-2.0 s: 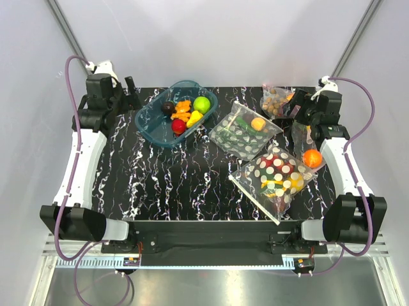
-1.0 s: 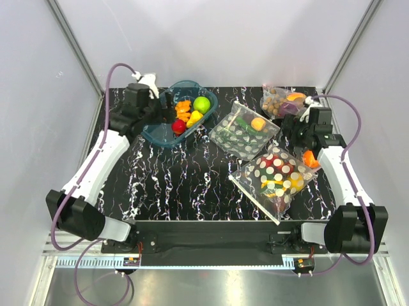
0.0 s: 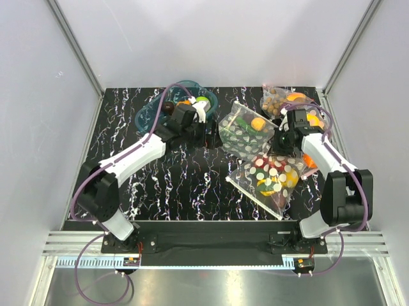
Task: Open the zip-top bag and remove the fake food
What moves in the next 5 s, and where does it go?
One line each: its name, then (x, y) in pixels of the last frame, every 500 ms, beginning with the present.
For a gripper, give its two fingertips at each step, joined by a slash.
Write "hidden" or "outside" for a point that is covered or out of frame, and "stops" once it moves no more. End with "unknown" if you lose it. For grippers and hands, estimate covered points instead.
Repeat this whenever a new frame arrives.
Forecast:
polka-dot zip-top bag with red and yellow fake food: (268, 180) (263, 173) (252, 163) (250, 159) (245, 156) (231, 152) (223, 145) (221, 140) (216, 153) stops
yellow fake bell pepper: (268, 186) (260, 182) (253, 174) (251, 170) (242, 166) (228, 156) (227, 147) (234, 142) (219, 155) (219, 158) (217, 159)
dark purple round fake fruit: (279, 200) (274, 192) (267, 182) (267, 179) (250, 178) (231, 170) (241, 159) (250, 147) (235, 166) (236, 167) (233, 169)
bunch of small red fake fruit: (270, 165) (265, 159) (253, 152) (251, 149) (245, 146) (228, 142) (209, 141) (211, 141) (201, 152) (200, 155) (199, 155)
yellow-orange round fake fruit: (290, 178) (282, 173) (272, 163) (269, 159) (257, 162) (234, 164) (225, 159) (236, 153) (219, 167) (221, 170) (221, 171)
polka-dot zip-top bag with green fake vegetables: (244, 131) (240, 129) (238, 126) (236, 125) (237, 125) (238, 125) (238, 125) hidden (239, 125) stops
robot's left gripper: (204, 141)/(222, 144) (210, 153)/(226, 156) (214, 158)/(229, 160) (223, 162)/(223, 162) (226, 146)/(226, 146) (224, 131)/(224, 131) (222, 112)/(222, 112) (221, 115)/(221, 115) (214, 125)/(220, 109) (192, 120)/(200, 109) (192, 122)/(202, 121)
robot's right gripper: (268, 154)/(268, 154) (261, 145)/(261, 145) (255, 137)/(255, 137) (254, 134)/(254, 134) (253, 120)/(262, 120) (229, 126)/(240, 119) (217, 128)/(229, 119) (222, 125)/(226, 122) (220, 135)/(220, 135) (221, 137)/(221, 137) (217, 136)/(217, 136)

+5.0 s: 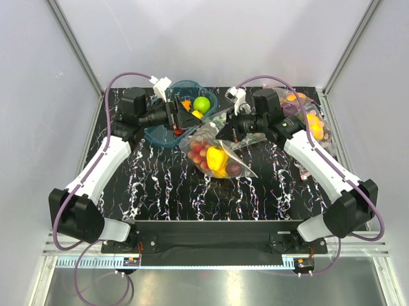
polka-dot zip-top bag with red and yellow fake food: (215, 154) (214, 157) (215, 159) (216, 159) (217, 161) (218, 165) stops
yellow fake bell pepper: (217, 159) (213, 160) (214, 161) (214, 162) (217, 163) (220, 169) stops
dark purple round fake fruit: (233, 169) (223, 177) (222, 180) (225, 181) (228, 180) (235, 180) stops
bunch of small red fake fruit: (199, 155) (205, 149) (206, 151) (205, 152) (205, 154) (202, 161) stops
yellow-orange round fake fruit: (220, 171) (216, 174) (216, 177) (217, 179) (219, 178) (223, 179) stops
robot's left gripper: (192, 121)/(202, 121) (194, 118)/(203, 125) (202, 115)/(208, 124) (211, 115)/(215, 124) (216, 126)/(216, 126) (214, 140)/(214, 140) (211, 146)/(211, 146) (211, 147)/(211, 147) (213, 146)/(213, 146) (214, 144)/(214, 144) (215, 143)/(215, 143)
robot's right gripper: (217, 136)/(217, 136) (216, 134)/(216, 134) (216, 134)/(216, 134) (215, 133)/(215, 133) (216, 134)/(216, 134) (221, 145)/(221, 145) (221, 141)/(229, 139) (220, 131)/(228, 127) (216, 135)/(221, 133) (213, 136)/(215, 134) (214, 138)/(214, 138)

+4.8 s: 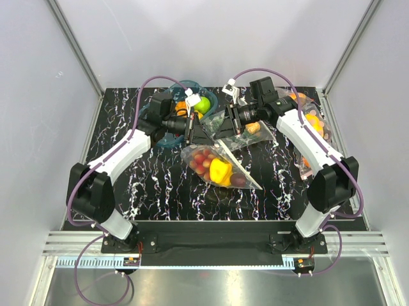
polka-dot zip-top bag with red and yellow fake food: (219, 166) (219, 165) (219, 164) (222, 163) (222, 160) (223, 160) (219, 157) stops
yellow fake bell pepper: (220, 171) (220, 170) (220, 168) (224, 168) (223, 165) (225, 166) (221, 164) (217, 163) stops
dark purple round fake fruit: (238, 180) (237, 180) (235, 181) (239, 180) (239, 177) (242, 174) (237, 169) (233, 168) (235, 162) stops
bunch of small red fake fruit: (202, 163) (202, 161) (204, 157) (207, 160) (206, 160) (211, 168) (210, 170) (209, 170) (203, 167) stops
yellow-orange round fake fruit: (224, 179) (224, 179) (224, 179) (227, 180) (227, 178) (232, 180) (231, 178) (229, 177) (228, 173) stops
robot's left gripper: (215, 143)/(215, 143) (215, 142)/(215, 142) (218, 136)/(218, 136) (217, 133)/(217, 133) (215, 130)/(215, 130) (208, 131)/(208, 131) (199, 130)/(199, 130) (193, 129)/(193, 129) (192, 126)/(192, 126) (196, 132)/(196, 132) (199, 133)/(199, 133)
robot's right gripper: (214, 138)/(215, 137) (215, 137)/(215, 137) (221, 138)/(221, 138) (226, 144)/(226, 144) (229, 146)/(229, 146) (236, 151)/(236, 151) (242, 155)/(242, 155) (247, 159)/(247, 159) (242, 156)/(252, 153) (232, 139)/(242, 137) (229, 139)/(239, 137)

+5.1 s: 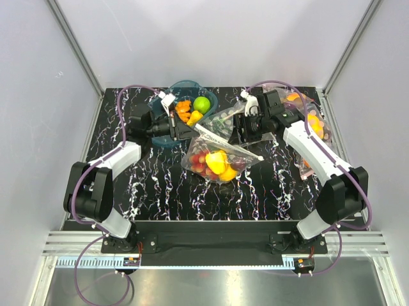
polka-dot zip-top bag with red and yellow fake food: (219, 156) (219, 156) (219, 156) (217, 154) (217, 155) (219, 157) (222, 158) (226, 160) (229, 162) stops
yellow fake bell pepper: (217, 162) (215, 163) (214, 163) (213, 161) (213, 163) (214, 165) (218, 166) (221, 167) (224, 168) stops
dark purple round fake fruit: (238, 164) (238, 164) (236, 166) (234, 164) (231, 167) (229, 172) (232, 173) (235, 174) (238, 174) stops
yellow-orange round fake fruit: (228, 173) (227, 173) (226, 174) (226, 175) (225, 178) (225, 180) (230, 181) (235, 181) (240, 181) stops
robot's left gripper: (199, 133)/(199, 133) (199, 134)/(199, 134) (197, 131)/(199, 132) (198, 133)/(207, 132) (190, 150)/(204, 145) (205, 145)/(205, 145) (210, 140)/(210, 140) (195, 150)/(206, 150) (219, 141)/(228, 144) (217, 158)/(230, 163) (216, 159)/(234, 166)
robot's right gripper: (229, 143)/(239, 141) (227, 150)/(234, 149) (227, 152)/(227, 152) (226, 144)/(226, 144) (225, 145)/(225, 145) (229, 148)/(229, 148) (249, 140)/(249, 140) (240, 151)/(240, 151) (238, 152)/(238, 152) stops

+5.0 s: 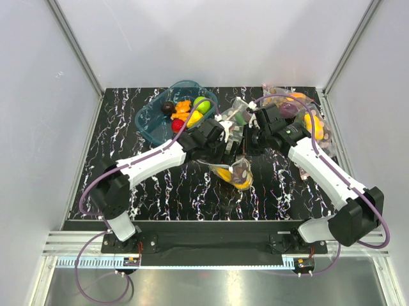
yellow fake bell pepper: (225, 171) (225, 171) (226, 170) (226, 167) (226, 160) (226, 147) (206, 129) (178, 117) (158, 119) (160, 119) (162, 118)
robot's left gripper: (216, 159)/(234, 166) (220, 161)/(231, 166) (223, 162)/(231, 166) (222, 156)/(230, 160) (219, 152)/(228, 156) (220, 136)/(229, 140) (199, 122)/(209, 125) (155, 105)/(165, 104) (144, 112)/(164, 109) (161, 110)/(183, 113) (219, 143)/(235, 152)

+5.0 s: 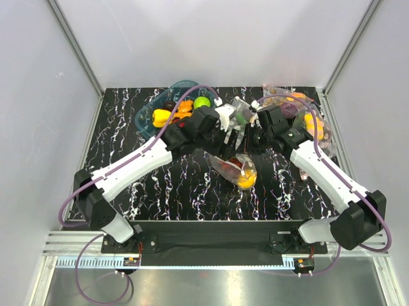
dark purple round fake fruit: (233, 173) (233, 174) (233, 175) (233, 175) (234, 173) (237, 167) (239, 154) (232, 134) (203, 116) (173, 116) (168, 125)
robot's left gripper: (219, 144)/(235, 153) (220, 160)/(233, 167) (221, 173)/(232, 179) (225, 176)/(239, 183) (228, 179)/(236, 183) (233, 166)/(241, 171) (230, 152)/(239, 157) (229, 139)/(238, 143) (188, 108)/(198, 110) (166, 120)/(176, 119) (160, 130)/(176, 130)
robot's right gripper: (238, 151)/(238, 151) (239, 153)/(239, 153) (239, 157)/(239, 157) (243, 159)/(243, 159) (243, 159)/(243, 159) (244, 158)/(244, 158) (246, 156)/(246, 156) (245, 157)/(245, 157) (246, 156)/(246, 156) (244, 152)/(244, 152) (243, 150)/(243, 150)

